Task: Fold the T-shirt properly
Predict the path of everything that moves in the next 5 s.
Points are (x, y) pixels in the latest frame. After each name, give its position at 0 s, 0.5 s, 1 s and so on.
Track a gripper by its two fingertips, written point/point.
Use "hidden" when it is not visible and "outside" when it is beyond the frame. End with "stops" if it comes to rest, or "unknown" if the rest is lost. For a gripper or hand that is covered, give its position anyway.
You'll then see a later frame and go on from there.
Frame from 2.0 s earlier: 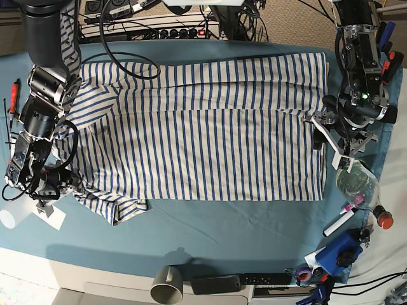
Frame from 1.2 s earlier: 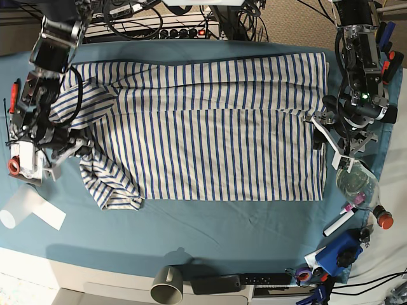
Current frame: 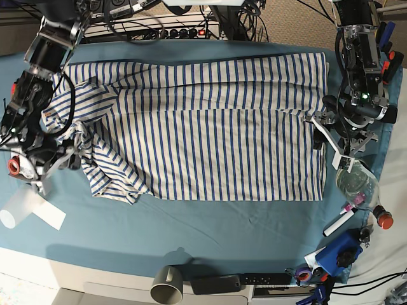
robot's left gripper: (335, 155)/(316, 150) (335, 155)/(315, 151) (335, 155)/(316, 151) (329, 166)/(309, 163) (331, 200)/(313, 199) (328, 189)/(311, 190) (318, 191)/(301, 191) (315, 191)/(312, 191) (314, 190)/(312, 190) (313, 201)/(312, 201) (314, 198)/(313, 198)
robot's right gripper: (80, 159)/(70, 159) (71, 173)/(58, 172) (97, 179)/(84, 178) (111, 180)/(97, 179) (110, 179)/(97, 178) (110, 179)/(97, 178) (110, 179)/(97, 178) (110, 179)/(98, 178) (102, 180)/(101, 180) (96, 201)/(95, 201) (74, 210)/(72, 210)

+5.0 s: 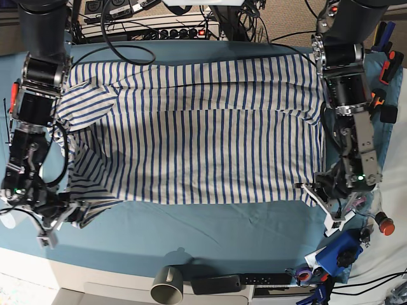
blue and white striped T-shirt: (190, 132) (188, 127) (185, 117) (183, 109) (182, 101) (182, 99) stops
robot's left gripper: (314, 198)/(313, 198) (321, 184)/(319, 184) (337, 163)/(336, 163) (336, 140)/(335, 140) (332, 116)/(331, 116) (324, 107)/(322, 106) (322, 95)/(320, 95) (328, 92)/(313, 88) (326, 94)/(310, 91) (328, 89)/(311, 86) (311, 82)/(307, 81)
robot's right gripper: (74, 210)/(72, 210) (67, 195)/(66, 194) (69, 181)/(67, 180) (59, 163)/(58, 163) (53, 131)/(51, 131) (51, 116)/(50, 116) (47, 113)/(46, 113) (54, 104)/(46, 103) (52, 115)/(44, 115) stops

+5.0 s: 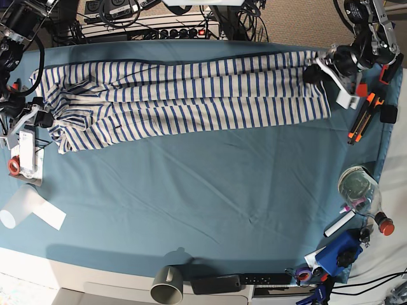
blue and white striped T-shirt: (181, 97) (179, 97) (176, 98) (162, 99) (139, 100) (135, 100) (130, 101) stops
robot's left gripper: (311, 82)/(307, 81) (305, 86)/(302, 86) (295, 89)/(293, 88) (257, 89)/(255, 86) (199, 78)/(197, 75) (174, 93)/(172, 90) (144, 95)/(142, 91) (131, 104)/(129, 101) (124, 118)/(115, 101) (165, 134)/(154, 124) (200, 115)/(189, 108)
robot's right gripper: (53, 118)/(45, 117) (53, 118)/(45, 117) (53, 119)/(45, 119) (53, 120)/(45, 119) (70, 114)/(62, 114) (66, 113)/(57, 112) (65, 113)/(57, 112) (65, 115)/(57, 114) (64, 116)/(56, 115) (61, 119)/(53, 119) (63, 124)/(55, 123)

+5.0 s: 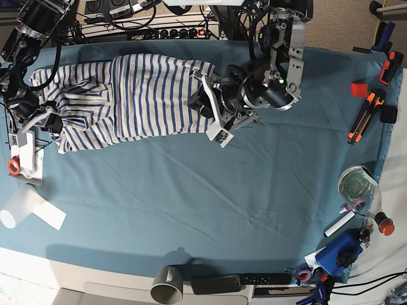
robot's left gripper: (200, 115)/(189, 108) (204, 105)/(196, 100) stops
robot's right gripper: (63, 124)/(55, 123) (39, 122)/(32, 119) (51, 111)/(44, 108) (58, 114)/(56, 114) (63, 135)/(61, 135) (72, 151)/(71, 151) (59, 119)/(57, 120) (45, 108)/(44, 108) (38, 114)/(29, 114) (54, 149)/(46, 149) (92, 145)/(84, 146)

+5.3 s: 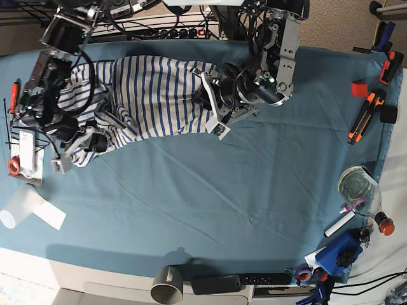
robot's left gripper: (203, 108)/(195, 103) (204, 108)/(195, 102) (203, 108)/(195, 103) (203, 110)/(194, 104) (203, 110)/(194, 105) (203, 112)/(194, 106) (202, 112)/(194, 106) (202, 112)/(194, 106) (202, 114)/(193, 109) (204, 116)/(195, 111) (206, 117)/(197, 111)
robot's right gripper: (107, 141)/(98, 141) (71, 136)/(71, 136) (36, 144)/(36, 144) (22, 141)/(21, 141) (32, 122)/(24, 120) (31, 162)/(23, 160) (69, 152)/(61, 152) (63, 141)/(63, 141) (54, 155)/(54, 155) (62, 130)/(62, 130) (54, 117)/(54, 117)

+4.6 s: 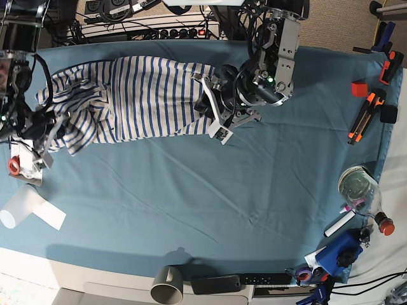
robot's right gripper: (61, 126)/(60, 126) (45, 111)/(45, 112) (41, 82)/(41, 82) (45, 81)/(36, 84) outside (30, 95)/(24, 93) (26, 105)/(19, 103) (38, 110)/(30, 107) (59, 89)/(50, 85) (62, 93)/(52, 89) (72, 104)/(69, 103)

